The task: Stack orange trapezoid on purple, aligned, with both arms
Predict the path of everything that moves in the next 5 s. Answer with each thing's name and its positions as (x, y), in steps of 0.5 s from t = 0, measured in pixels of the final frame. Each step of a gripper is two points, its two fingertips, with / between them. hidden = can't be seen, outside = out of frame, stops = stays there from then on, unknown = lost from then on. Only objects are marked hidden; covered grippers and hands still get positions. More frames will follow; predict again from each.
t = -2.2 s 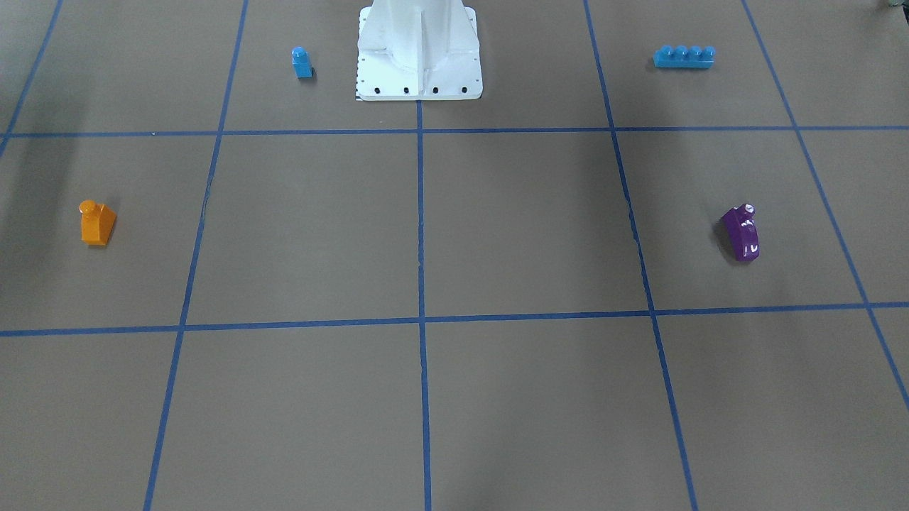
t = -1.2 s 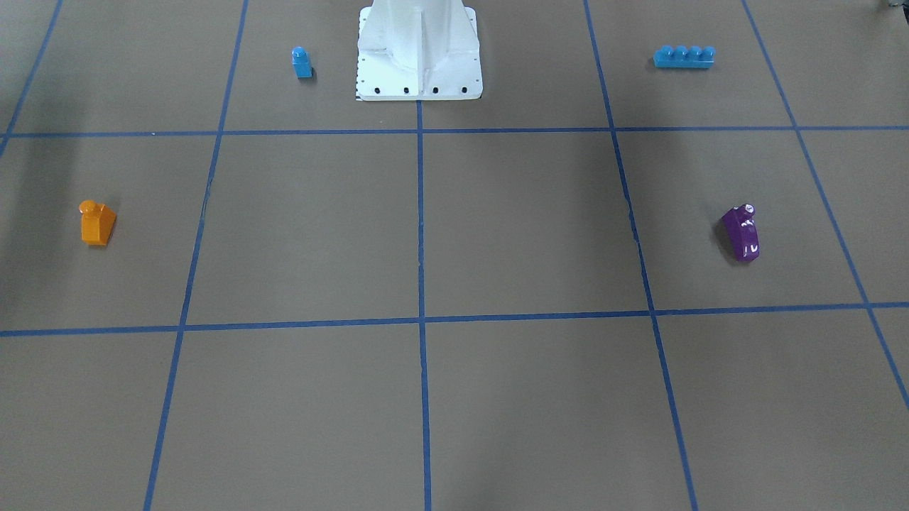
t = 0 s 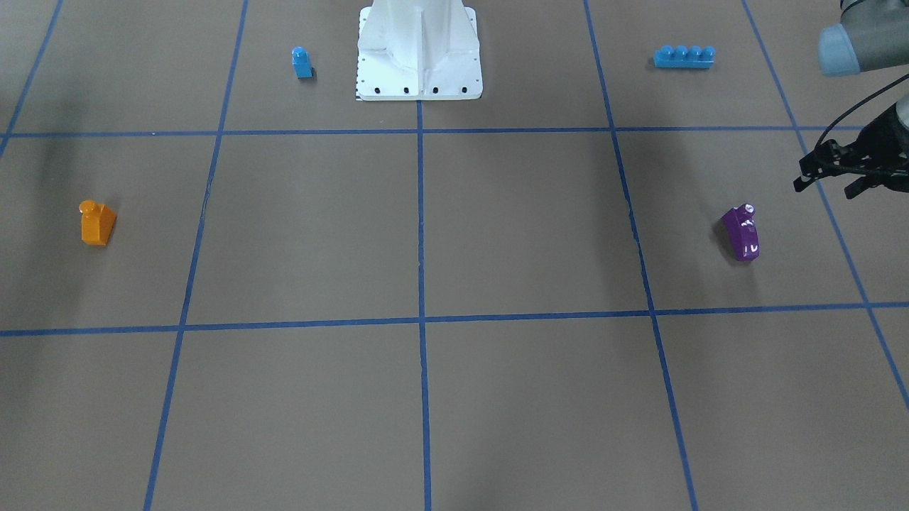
purple trapezoid block: (741, 233) (741, 233) (742, 233) (744, 235) (740, 236) (715, 232) (539, 231) (467, 231) (433, 230) (427, 229) (424, 228)
robot's left gripper: (847, 195)/(798, 189) (789, 213)/(744, 210) (771, 221)/(729, 218) (762, 229)/(731, 227) (753, 233)/(735, 232) (688, 226)/(669, 224) (535, 223)/(517, 222) (451, 234)/(433, 234) (436, 228)/(418, 227) stops

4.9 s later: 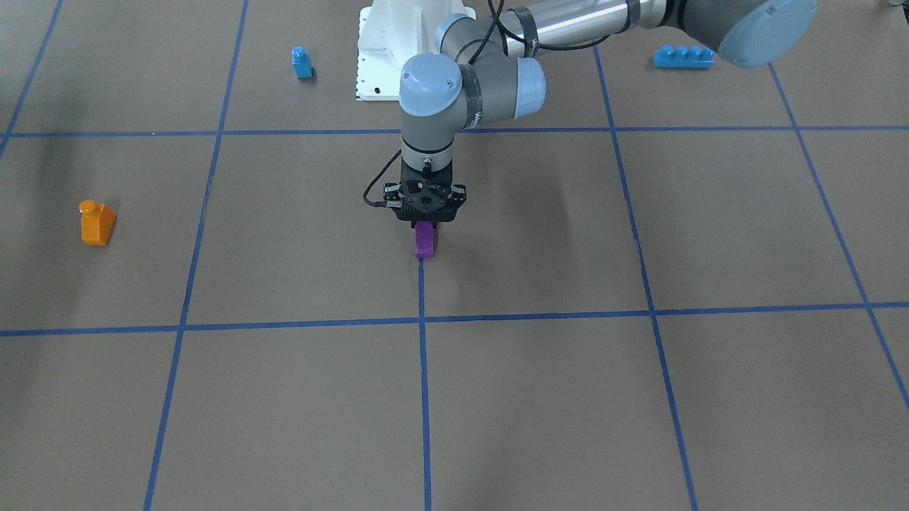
orange trapezoid block: (97, 223) (97, 223) (97, 223) (97, 223) (97, 223) (97, 223) (98, 223) (99, 223) (98, 222) (166, 221) (239, 219)
robot's left gripper: (432, 228)/(414, 227) (430, 226)/(413, 225) (444, 224)/(400, 222) (494, 197)/(442, 192) (641, 174)/(586, 158) (696, 167)/(640, 147) (697, 167)/(641, 147) (696, 167)/(641, 148) (696, 168)/(641, 149) (700, 168)/(645, 150) (739, 161)/(682, 147)
robot's right gripper: outside outside outside (25, 177)/outside (86, 195)/(32, 200) (103, 208)/(52, 211) (113, 217)/(70, 219) (113, 224)/(84, 226) (111, 222)/(93, 224) (153, 230)/(133, 231) (249, 221)/(228, 221)

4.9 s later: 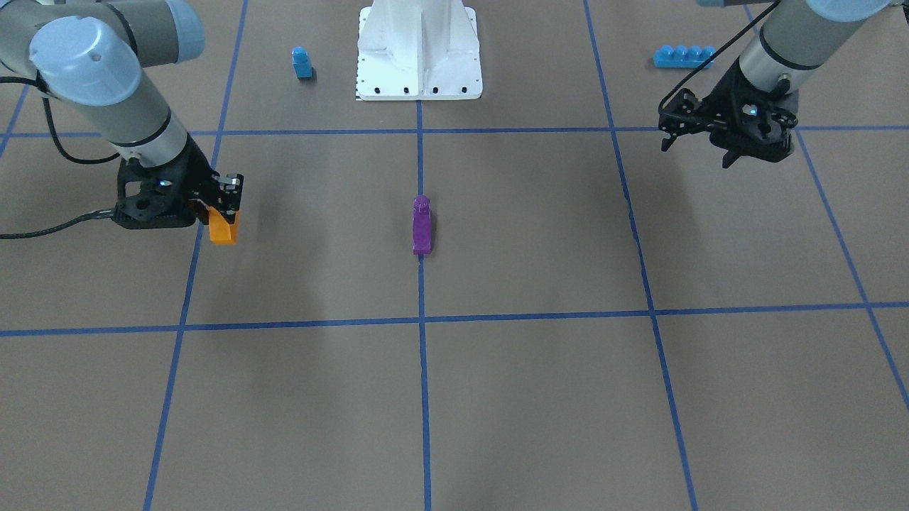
orange trapezoid block: (223, 221) (285, 210) (348, 199) (395, 192) (403, 195) (412, 198) stops
robot's left gripper: (722, 164)/(666, 149) (765, 151)/(708, 145) stops
robot's right gripper: (218, 228)/(196, 228) (325, 197)/(305, 197) (389, 196)/(369, 195) (417, 197)/(397, 196) (428, 202)/(409, 201) stops

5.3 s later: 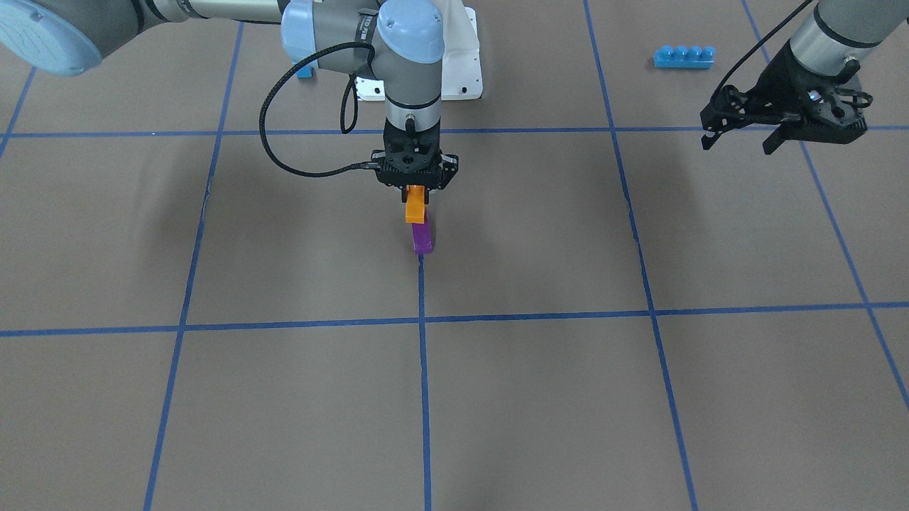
robot's left gripper: (764, 151)/(706, 146) (764, 152)/(707, 147) (764, 152)/(707, 148) (763, 151)/(706, 147) (766, 151)/(709, 146) (823, 156)/(764, 148) outside/(886, 156) outside outside outside outside
robot's right gripper: (430, 210)/(410, 208) (430, 211)/(411, 209) (429, 211)/(410, 210) (443, 208)/(398, 207) (444, 210)/(389, 209) (394, 215)/(336, 217) (229, 217)/(166, 227) (22, 206)/outside outside outside outside

